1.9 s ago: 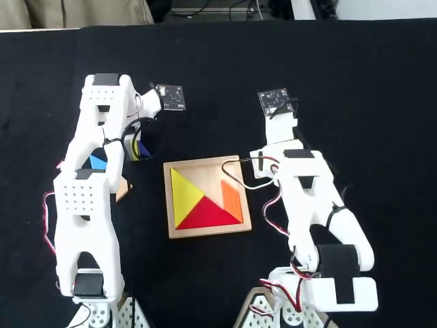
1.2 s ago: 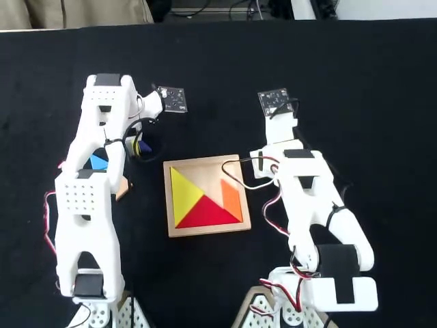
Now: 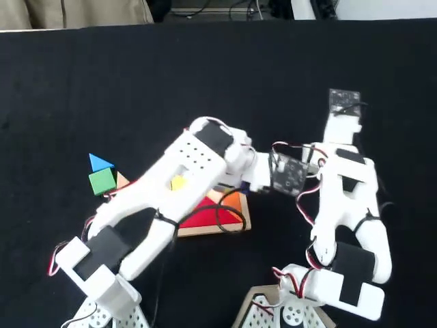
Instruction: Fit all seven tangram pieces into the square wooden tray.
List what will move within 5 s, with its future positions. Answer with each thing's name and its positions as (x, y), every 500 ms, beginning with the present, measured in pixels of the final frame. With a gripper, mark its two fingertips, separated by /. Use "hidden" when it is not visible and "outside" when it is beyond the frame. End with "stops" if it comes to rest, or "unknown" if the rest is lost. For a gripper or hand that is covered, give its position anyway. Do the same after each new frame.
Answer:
purple triangle: (236, 180) (226, 176) (225, 172) (222, 172) (218, 172) (218, 172) (221, 172) stops
left gripper: (225, 174)/(227, 185) (217, 169)/(219, 180) (216, 166)/(218, 178) (212, 166)/(213, 177) (208, 165)/(209, 177) (207, 167)/(208, 179) (213, 166)/(215, 178) (221, 170)/(224, 182) (219, 162)/(230, 167) (140, 155)/(160, 151) (96, 168)/(124, 158)
right gripper: (329, 171)/(336, 172) (339, 172)/(345, 174) (339, 172)/(345, 174) (339, 172)/(345, 174) (339, 172)/(345, 174) (339, 172)/(345, 174) (339, 172)/(345, 174) (339, 172)/(345, 174) (339, 172)/(346, 173) (337, 171)/(344, 172) (333, 170)/(340, 171)

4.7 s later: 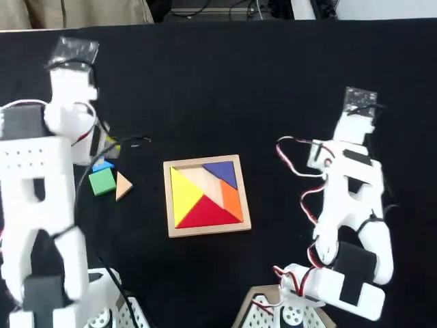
left gripper: (94, 153)/(116, 145) (97, 178)/(130, 166) (113, 180)/(146, 167) (120, 183)/(153, 171) (118, 190)/(151, 180) (116, 191)/(148, 181) (114, 189)/(146, 179) (114, 186)/(144, 176) (113, 188)/(144, 179) (114, 189)/(145, 181) (114, 190)/(146, 182)

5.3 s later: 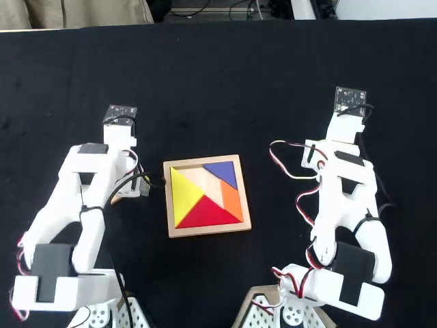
small tan triangle: (115, 191) (115, 192) (115, 193) (115, 193) (119, 185) (125, 174) hidden hidden hidden hidden hidden
left gripper: (114, 191)/(147, 183) (113, 189)/(143, 182) (112, 188)/(140, 181) (111, 187)/(127, 184) (115, 179)/(125, 177) (132, 167)/(141, 166) (178, 169)/(188, 167) (190, 178)/(201, 175) (202, 187)/(213, 183) (207, 189)/(218, 184) (208, 189)/(223, 184)

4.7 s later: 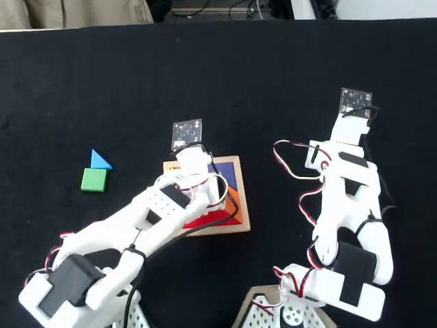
left gripper: (208, 189)/(218, 184) (208, 189)/(226, 183) (151, 171)/(170, 162) (95, 153)/(114, 141) (75, 162)/(88, 150) (71, 165)/(83, 154) (71, 165)/(83, 154) (71, 165)/(83, 154) (72, 166)/(84, 156) (72, 167)/(86, 157) (76, 171)/(97, 164)
right gripper: (333, 171)/(339, 172) (333, 171)/(339, 172) (319, 169)/(326, 170) (306, 168)/(313, 168) (236, 181)/(242, 178) (206, 194)/(212, 191) (206, 184)/(212, 181) (209, 192)/(215, 189) (215, 190)/(221, 186) (220, 188)/(226, 184) (235, 182)/(242, 179)

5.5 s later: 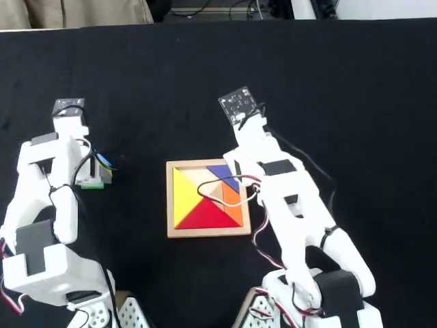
green square: (93, 178) (94, 178) (114, 174) hidden hidden hidden (206, 180) stops
left gripper: (80, 176)/(111, 172) (82, 176)/(109, 172) (102, 170)/(128, 169) (137, 172)/(162, 175) (172, 174)/(195, 180) (169, 170)/(190, 177) (110, 159)/(127, 160) (79, 157)/(95, 152) (74, 159)/(90, 152) (74, 159)/(90, 152) (81, 150)/(98, 148)
right gripper: (253, 176)/(259, 174) (253, 176)/(259, 174) (257, 176)/(263, 173) (268, 174)/(274, 172) (279, 172)/(286, 171) (275, 173)/(282, 172) (247, 179)/(254, 176) (222, 177)/(228, 174) (207, 181)/(214, 177) (205, 182)/(211, 178) (219, 177)/(225, 174)

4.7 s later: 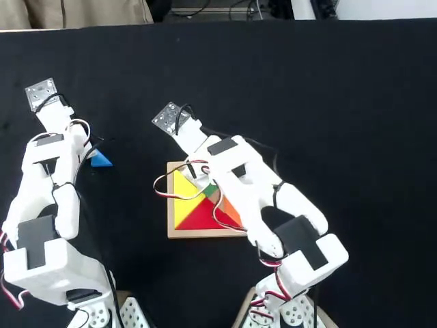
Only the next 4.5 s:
small blue triangle: (99, 159) (99, 159) (99, 160) (98, 166) (97, 173) (101, 174) (107, 172) (149, 182) (199, 195) (207, 208)
left gripper: (74, 159)/(90, 152) (85, 145)/(103, 145) (94, 137)/(113, 143) (92, 150)/(111, 159) (90, 164)/(110, 175) (94, 168)/(112, 179) (100, 165)/(117, 175) (141, 174)/(158, 185) (191, 187)/(208, 199) (154, 154)/(173, 161)
right gripper: (205, 180)/(211, 176) (229, 176)/(235, 173) (248, 173)/(254, 170) (248, 173)/(254, 170) (248, 172)/(254, 170) (249, 172)/(255, 169) (250, 172)/(256, 169) (269, 169)/(275, 167) (292, 165)/(298, 165) (281, 164)/(288, 163)

